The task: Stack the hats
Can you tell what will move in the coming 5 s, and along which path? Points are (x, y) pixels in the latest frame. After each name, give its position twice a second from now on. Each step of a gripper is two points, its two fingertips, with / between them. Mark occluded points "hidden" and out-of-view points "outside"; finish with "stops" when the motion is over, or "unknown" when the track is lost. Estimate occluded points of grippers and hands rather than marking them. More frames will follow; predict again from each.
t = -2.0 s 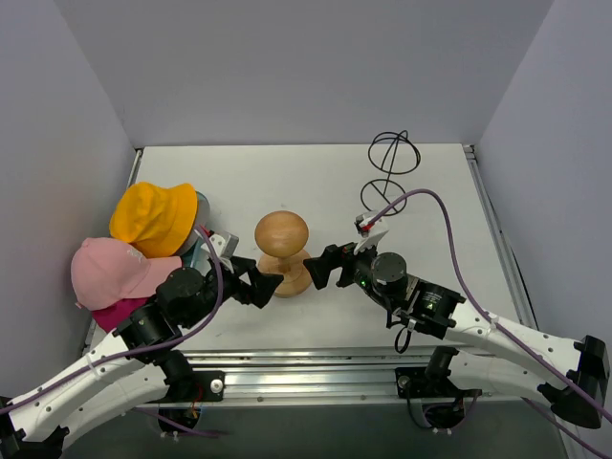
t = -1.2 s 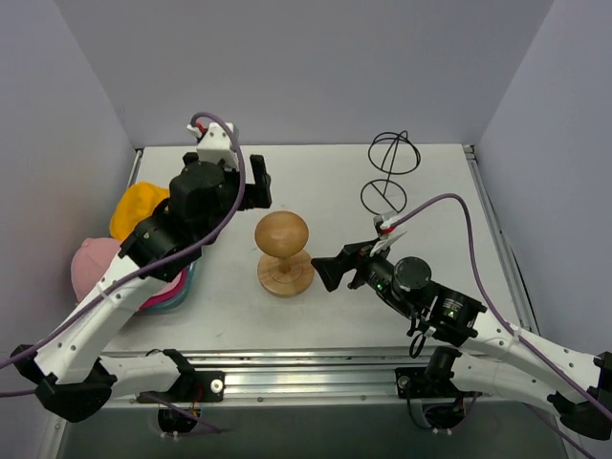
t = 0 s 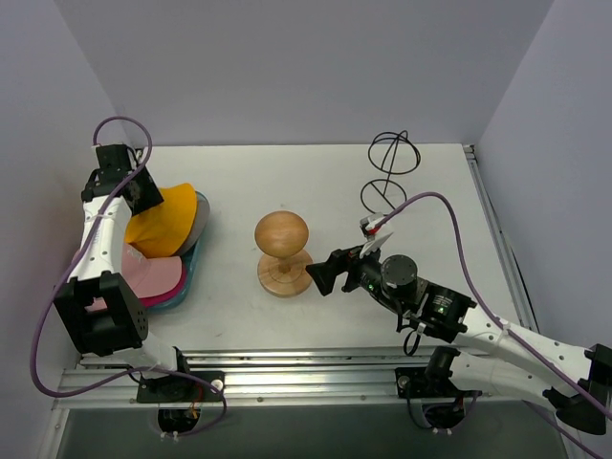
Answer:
yellow bucket hat: (155, 220) (151, 218) (148, 218) (132, 202) (151, 195) (196, 193) (243, 203) (289, 241) (297, 252) (287, 253) (285, 252)
robot's left gripper: (137, 212)/(158, 202) (139, 204)/(143, 202) (137, 201)/(137, 201) (115, 190)/(115, 190) (132, 176)/(133, 176) (175, 166)/(175, 166) (220, 184)/(221, 184) (279, 225)/(280, 225) (294, 235)/(299, 238) (273, 218)/(299, 230) (179, 209)/(207, 202)
robot's right gripper: (307, 266)/(336, 253) (306, 268)/(334, 254) (307, 269)/(335, 255) (308, 269)/(336, 255) (312, 267)/(340, 253) (325, 259)/(353, 245) (327, 258)/(355, 244) (330, 257)/(359, 243) (330, 258)/(359, 244) (310, 269)/(339, 258) (306, 277)/(332, 266)

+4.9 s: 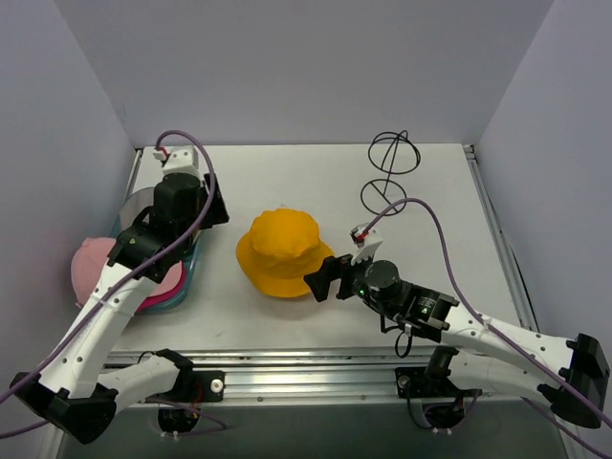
light pink baseball cap: (121, 273) (121, 273) (121, 273) (125, 271) (106, 257) (131, 229) (183, 208) (180, 220) (187, 224) (185, 228) (185, 232)
robot's left gripper: (195, 207)/(223, 202) (89, 240)/(111, 224) (90, 269)/(109, 253) (104, 259)/(104, 259) (90, 239)/(90, 239) (119, 210)/(119, 210) (170, 188)/(170, 188) (176, 200)/(176, 200) (180, 208)/(180, 208) (188, 216)/(188, 216) (195, 223)/(195, 223)
robot's right gripper: (305, 277)/(333, 267) (310, 276)/(334, 264) (312, 278)/(336, 264) (310, 280)/(334, 266) (311, 280)/(334, 265) (311, 277)/(334, 263) (270, 227)/(301, 206) (220, 232)/(240, 201) (204, 248)/(215, 213) (198, 247)/(209, 210) (202, 246)/(209, 217)

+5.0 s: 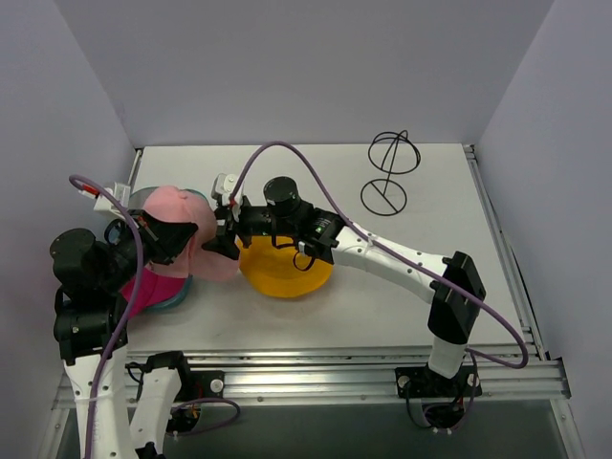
light pink baseball cap: (185, 232) (201, 228) (240, 122) (380, 105) (408, 117) (396, 139) (394, 151) (388, 164) (392, 165) stops
robot's left gripper: (195, 224)/(195, 224) (193, 219)/(195, 218) (150, 188)/(184, 181) (229, 228)/(258, 226) (241, 250)/(271, 248) (234, 246)/(265, 247) (217, 249)/(250, 248) (212, 248)/(246, 246) stops
robot's right gripper: (203, 244)/(208, 220) (211, 228)/(211, 228) (253, 130)/(253, 130) (370, 108)/(370, 108) (406, 118)/(406, 118) (392, 135)/(393, 135) (386, 141)/(395, 140) (389, 148)/(402, 146) (392, 135)/(407, 134) (392, 140)/(407, 141) (398, 140)/(412, 141)

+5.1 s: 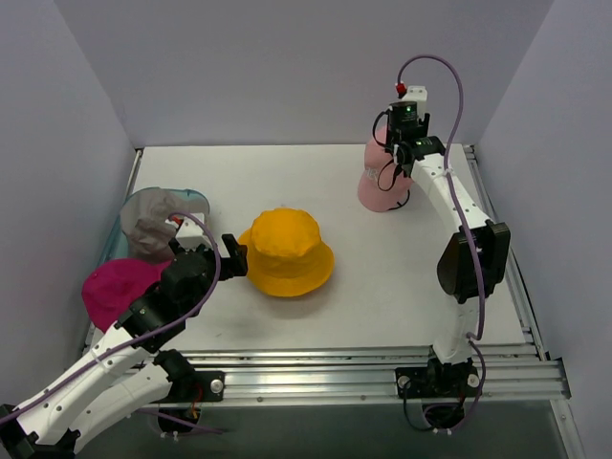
robot's right gripper: (398, 141)/(410, 142) (403, 135)/(403, 135) (423, 118)/(432, 120) (430, 120)/(439, 123) (424, 126)/(433, 129) (423, 136)/(431, 139) (426, 137)/(434, 141) (431, 140)/(439, 144) (432, 144)/(442, 149) (427, 143)/(439, 149) (430, 134)/(443, 141)

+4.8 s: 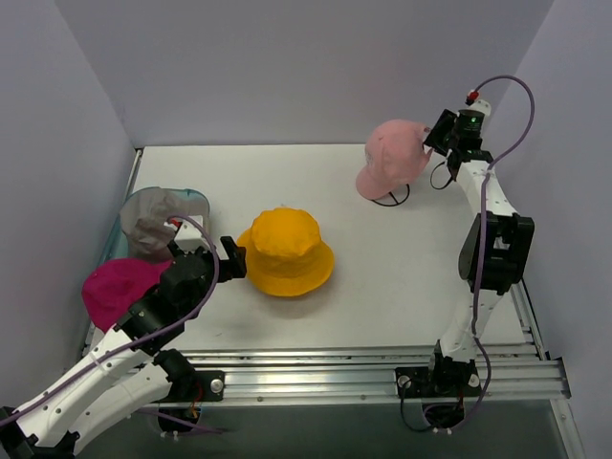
grey bucket hat: (164, 224) (164, 224) (164, 224) (164, 224) (164, 224) (164, 224) (164, 224) (161, 208) (166, 187) (221, 181) (259, 194)
robot's left gripper: (210, 250)/(244, 248) (210, 250)/(244, 247) (146, 186)/(184, 169) (95, 253)/(123, 225) (114, 255)/(141, 230) (130, 226)/(160, 211) (140, 220)/(161, 211) (152, 201)/(152, 201) (142, 168)/(142, 168) (205, 162)/(205, 162) (245, 183)/(245, 183)
robot's right gripper: (430, 136)/(443, 142) (434, 134)/(447, 141) (412, 132)/(426, 139) (332, 168)/(347, 168) (302, 240)/(317, 235) (310, 241)/(325, 235) (310, 241)/(324, 235) (308, 243)/(322, 237) (308, 243)/(322, 237) (313, 239)/(327, 233) (315, 237)/(330, 231)

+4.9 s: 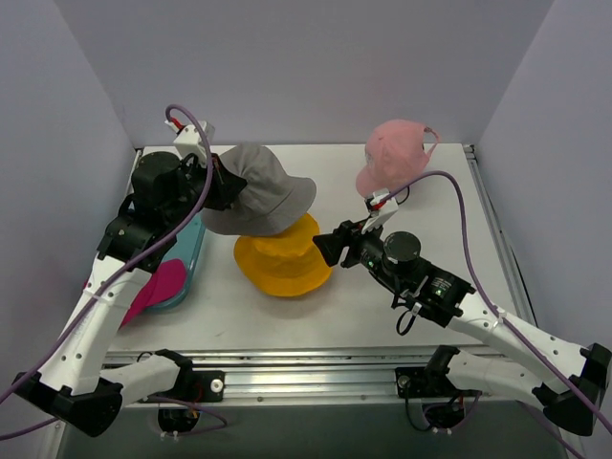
grey bucket hat: (257, 191) (273, 213) (284, 228) (286, 239) stops
robot's left gripper: (244, 181)/(244, 181) (262, 203)/(262, 203) (274, 220)/(275, 221) (268, 223)/(286, 230) (250, 197)/(275, 200) (270, 205)/(292, 209) (282, 205)/(304, 210) (284, 212)/(306, 217) stops
robot's right gripper: (315, 237)/(330, 231) (319, 235)/(334, 230) (323, 233)/(338, 228) (323, 231)/(338, 228) (347, 217)/(357, 220) (336, 230)/(344, 234) (335, 234)/(343, 239) (330, 233)/(338, 239) (332, 235)/(336, 238) stops

